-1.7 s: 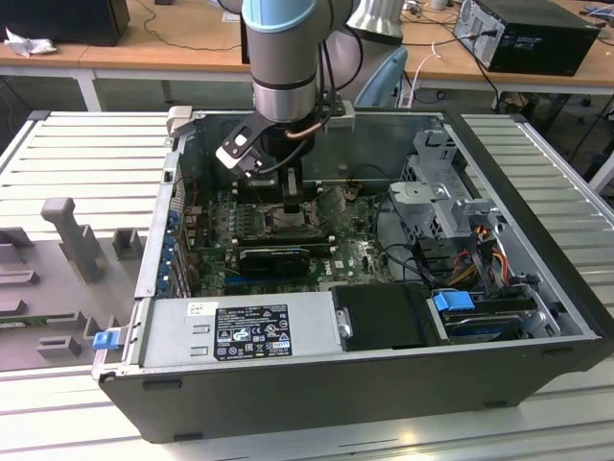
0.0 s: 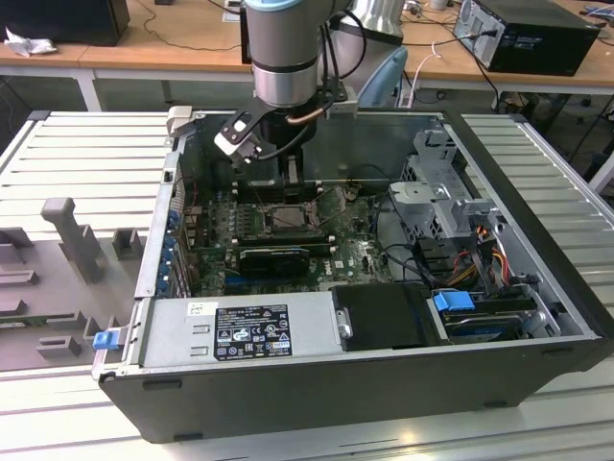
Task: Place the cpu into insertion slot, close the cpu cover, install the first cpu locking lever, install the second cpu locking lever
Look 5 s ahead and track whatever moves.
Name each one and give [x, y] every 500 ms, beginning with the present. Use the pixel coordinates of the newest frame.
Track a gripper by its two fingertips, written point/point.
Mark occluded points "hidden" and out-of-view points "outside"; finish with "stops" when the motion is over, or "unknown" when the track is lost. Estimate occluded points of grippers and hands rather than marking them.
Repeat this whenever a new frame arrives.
gripper: [292, 204]/[292, 204] [298, 204]/[298, 204] [304, 190]/[304, 190] [310, 188]/[310, 188] [319, 188]/[319, 188] [324, 188]/[324, 188] [328, 188]/[328, 188] [332, 188]/[332, 188] [335, 188]/[335, 187] [338, 188]/[338, 187] [341, 188]/[341, 187]

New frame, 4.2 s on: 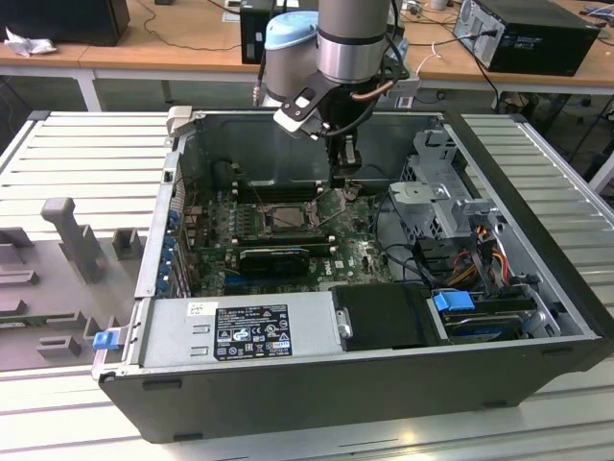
gripper: [336, 188]/[336, 187] [339, 188]/[339, 187] [342, 188]/[342, 187] [345, 187]/[345, 187] [350, 187]/[350, 187] [352, 188]/[352, 187] [355, 188]/[355, 187] [357, 188]/[357, 188] [358, 190]/[358, 189] [357, 195]/[357, 195] [356, 199]/[356, 199]

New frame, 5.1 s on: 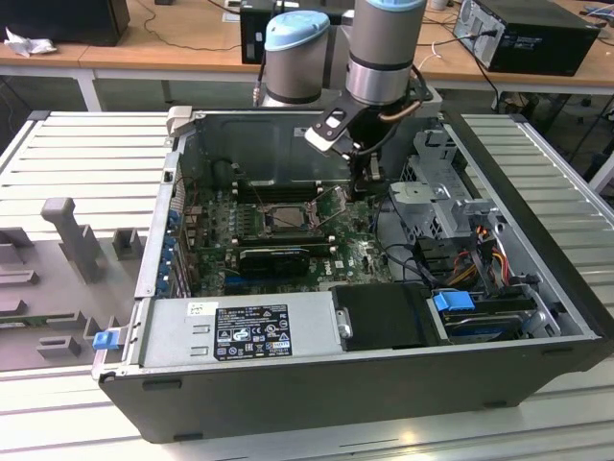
metal CPU socket cover: [328, 206] [327, 205] [327, 204] [325, 204] [324, 203] [323, 203] [322, 203] [322, 203] [319, 202] [316, 201] [312, 202]
gripper: [357, 200]/[356, 199] [353, 200]/[353, 199] [350, 200]/[350, 199] [348, 199]/[348, 199] [344, 200]/[344, 199] [342, 200]/[342, 199] [342, 200]/[341, 199] [341, 200]/[340, 200] [338, 200]/[337, 200] [331, 200]/[330, 200] [322, 201]/[322, 201]

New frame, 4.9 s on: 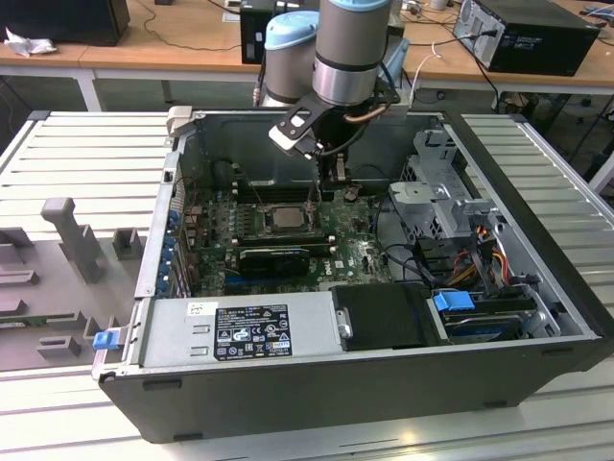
metal CPU socket cover: [314, 201] [306, 206] [298, 212] [289, 217] stops
gripper: [323, 201]/[323, 200] [317, 201]/[317, 201] [312, 205]/[312, 205] [306, 207]/[306, 207] [296, 208]/[296, 208] [291, 208]/[291, 208] [288, 208]/[287, 208] [287, 207]/[287, 207] [287, 204]/[287, 203] [287, 199]/[287, 199] [288, 196]/[287, 196]

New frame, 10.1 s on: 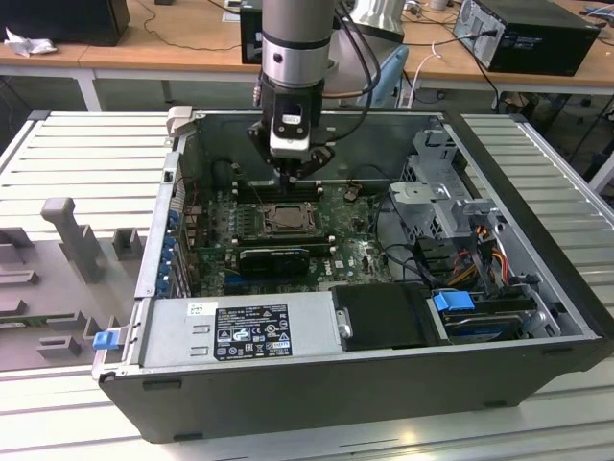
gripper: [287, 193]/[287, 193] [288, 194]/[288, 193] [289, 194]/[289, 194] [289, 194]/[289, 194] [289, 195]/[289, 195] [288, 195]/[288, 195] [278, 196]/[278, 196] [264, 196]/[264, 196] [248, 197]/[247, 197] [243, 195]/[243, 195] [241, 191]/[240, 191]

